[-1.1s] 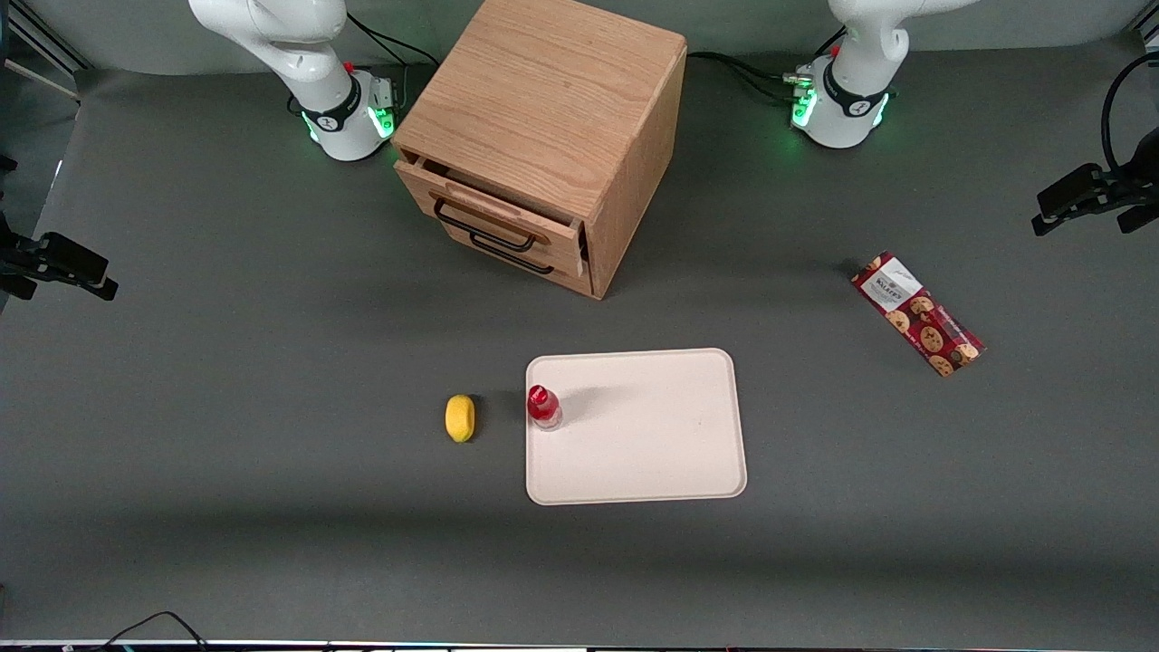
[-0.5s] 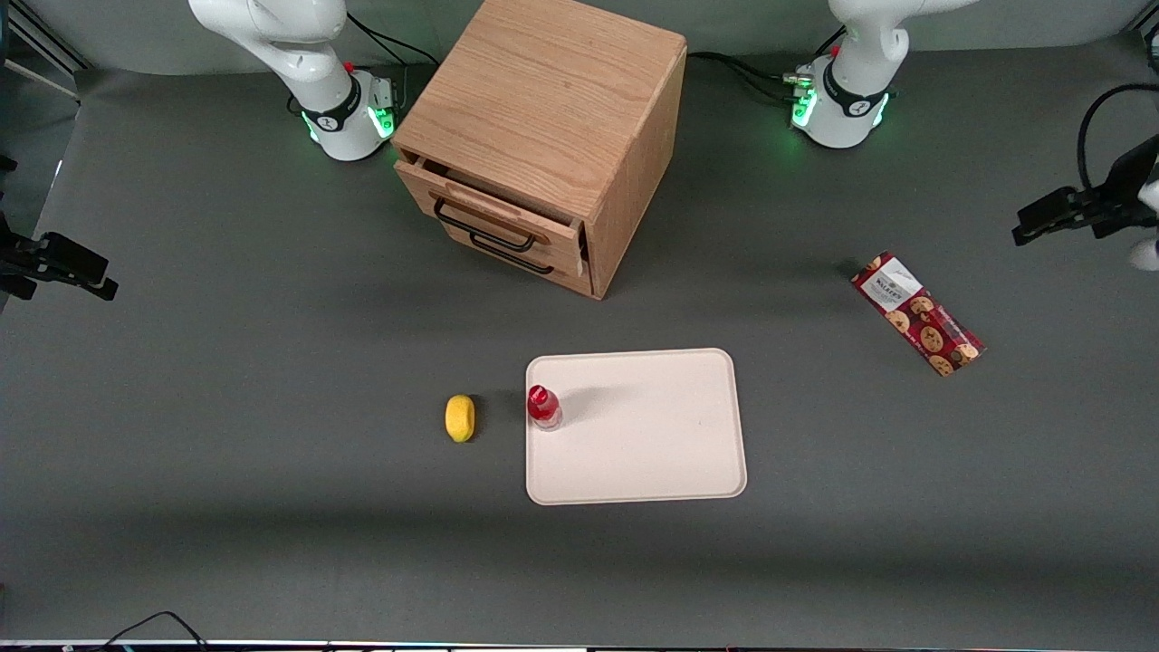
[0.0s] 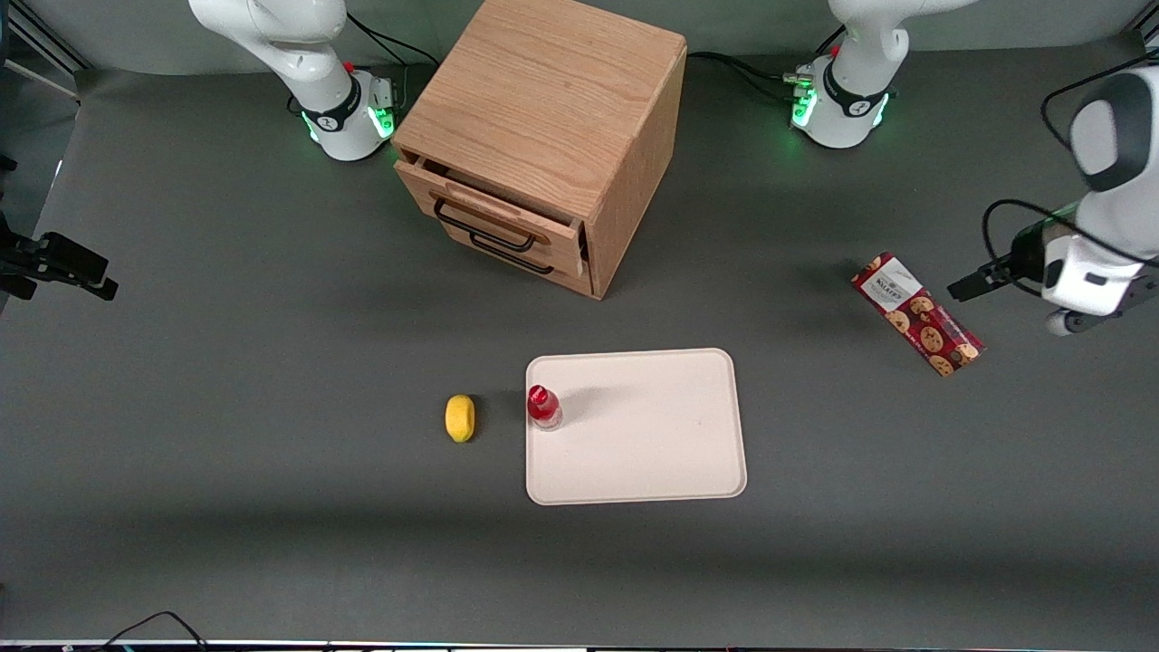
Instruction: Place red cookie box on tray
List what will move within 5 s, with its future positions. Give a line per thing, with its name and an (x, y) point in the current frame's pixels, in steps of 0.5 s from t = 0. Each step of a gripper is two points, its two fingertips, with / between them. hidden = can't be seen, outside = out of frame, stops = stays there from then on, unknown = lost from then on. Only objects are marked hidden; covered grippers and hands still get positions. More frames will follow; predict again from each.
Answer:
red cookie box: (918, 315) (918, 315) (918, 315) (919, 318) (922, 330) (924, 342) (866, 368) (774, 402) (725, 420) stops
right gripper: (956, 299)/(949, 288) (933, 313)/(927, 304) (923, 328)/(915, 319) (915, 331)/(908, 320) (918, 338)/(911, 326) (921, 345)/(914, 331) (856, 371)/(850, 357) (754, 407)/(750, 394) (703, 428)/(701, 415) (707, 433)/(705, 420) (711, 438)/(709, 425)

